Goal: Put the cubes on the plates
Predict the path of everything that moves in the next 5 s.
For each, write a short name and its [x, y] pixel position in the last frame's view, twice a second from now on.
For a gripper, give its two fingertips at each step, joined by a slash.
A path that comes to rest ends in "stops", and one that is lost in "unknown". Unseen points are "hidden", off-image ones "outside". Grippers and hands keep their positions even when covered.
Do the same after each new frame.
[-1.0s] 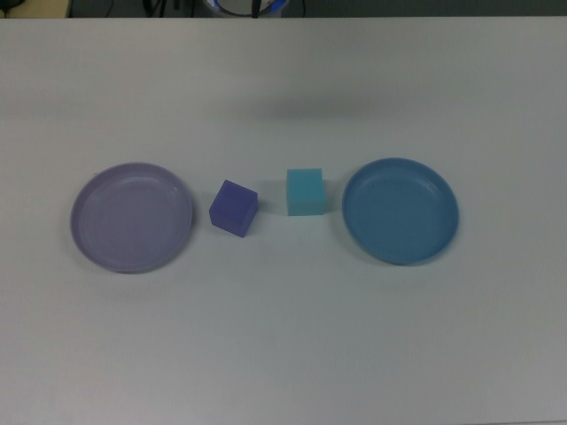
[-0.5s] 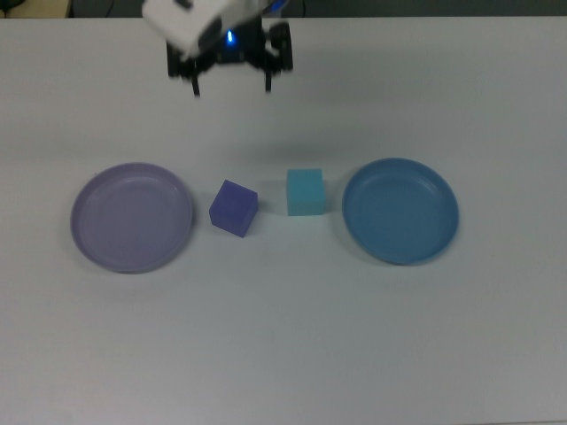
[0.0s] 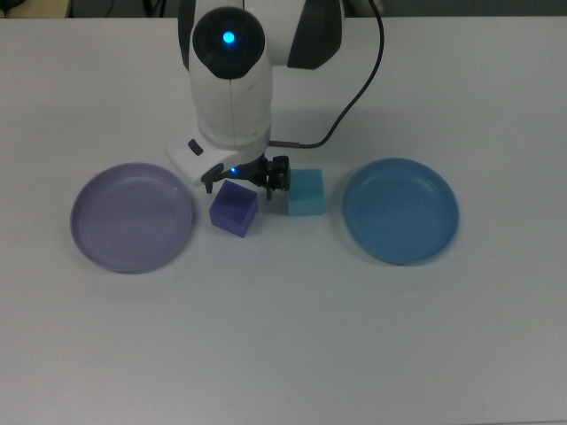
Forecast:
dark purple cube: [234, 208] [236, 209] [238, 208] [242, 208] [239, 207] [221, 205] [124, 200] [129, 216] stops
gripper: [213, 190]/[268, 196] [219, 200]/[268, 214] [229, 205]/[262, 214] [214, 193]/[264, 207] [213, 194]/[261, 208] [209, 197]/[243, 207] [118, 184]/[149, 201] [118, 194]/[164, 218] [236, 207]/[290, 214] [286, 199]/[337, 198] [289, 195]/[328, 194]

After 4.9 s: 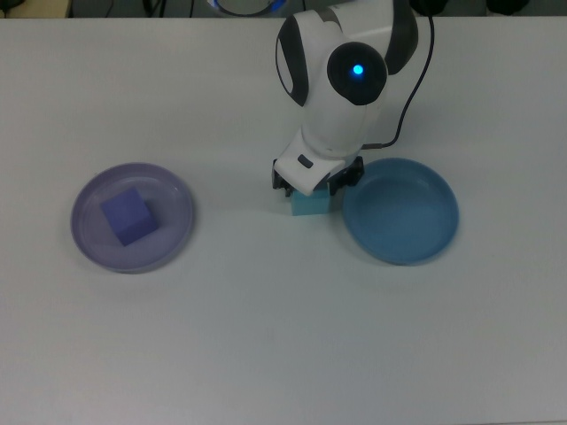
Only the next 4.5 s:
teal cube: [310, 191] [305, 184] [402, 189] [388, 206] stops
gripper: [291, 194]/[334, 192] [287, 184]/[321, 185] [383, 189]/[418, 187] [370, 203]/[416, 201] [329, 133]/[389, 140] [196, 55]/[258, 71] [153, 36]/[216, 50] [151, 35]/[215, 49] [151, 44]/[215, 58] [144, 43]/[208, 57]

